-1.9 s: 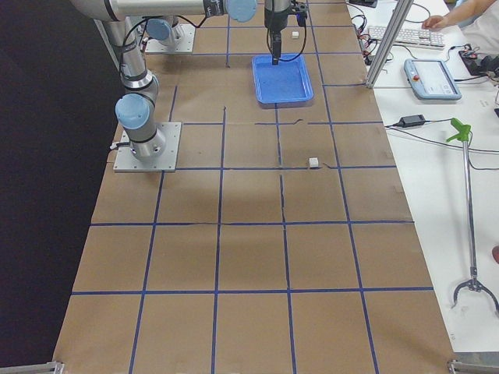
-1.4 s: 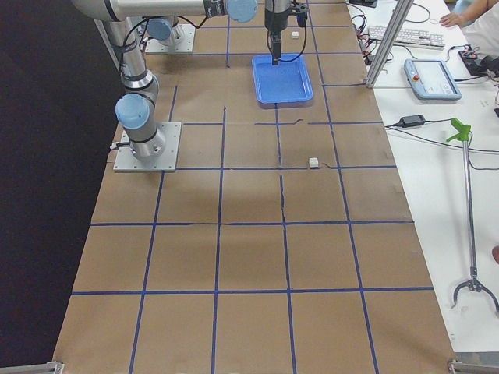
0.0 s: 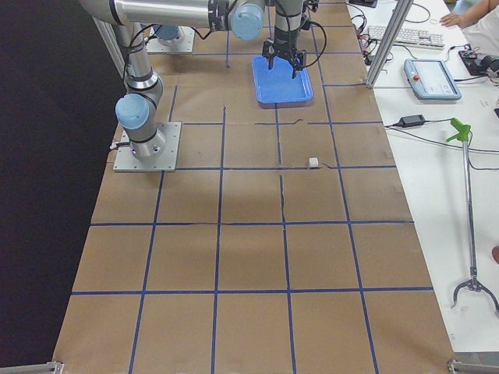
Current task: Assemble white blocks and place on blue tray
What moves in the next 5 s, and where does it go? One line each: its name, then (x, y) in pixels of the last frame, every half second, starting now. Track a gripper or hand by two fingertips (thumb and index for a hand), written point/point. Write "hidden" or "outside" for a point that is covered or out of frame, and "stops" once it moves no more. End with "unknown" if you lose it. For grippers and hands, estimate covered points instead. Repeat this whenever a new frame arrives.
small white block: hidden hidden hidden (300, 27) (293, 42) (285, 58) (278, 73) (278, 74) (278, 76) (278, 78) hidden
robot's left gripper: (297, 26)/(297, 36) (295, 32)/(295, 39) (296, 33)/(296, 38) (300, 27)/(298, 31) (297, 48)/(291, 50) (284, 67)/(277, 69) (280, 73)/(274, 74) (281, 77)/(273, 78) (285, 71)/(268, 73) (278, 28)/(260, 31) outside/(256, 3)
robot's right gripper: (272, 69)/(293, 78) (281, 97)/(305, 98) (291, 131)/(315, 131) (300, 156)/(323, 156) (303, 163)/(325, 162) (302, 162)/(323, 161) (304, 162)/(320, 160) (309, 162)/(318, 161) (312, 159)/(321, 158) (310, 135)/(319, 133) (294, 102)/(303, 101)

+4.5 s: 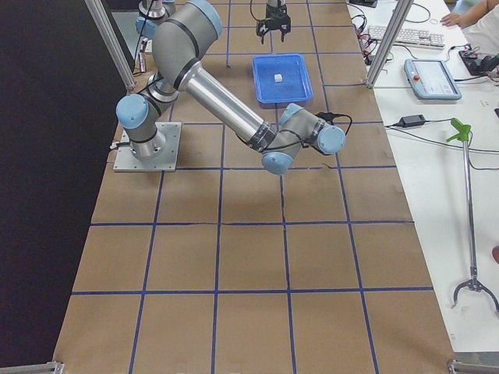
person's hand: (445, 18)/(441, 21) (452, 19)/(449, 23) (458, 20)/(455, 24) outside outside outside outside outside outside outside (455, 16)/(451, 18)
robot's left gripper: (278, 29)/(260, 31) outside/(256, 3) outside outside stops
robot's right gripper: (310, 135)/(319, 134) (294, 102)/(303, 101) (290, 74)/(297, 74) (285, 76)/(292, 77) (279, 84)/(286, 84) (277, 82)/(284, 83) (275, 81)/(282, 82) stops

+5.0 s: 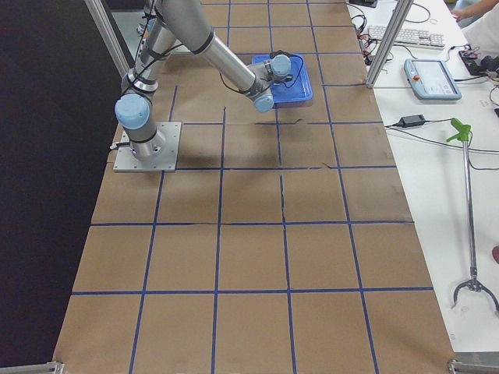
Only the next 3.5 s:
robot's right gripper: (272, 81)/(280, 82) (272, 81)/(281, 82) (272, 79)/(288, 79) (276, 75)/(293, 80) (274, 74)/(287, 85) (269, 69)/(276, 83) (270, 56)/(274, 70) (271, 52)/(275, 67)

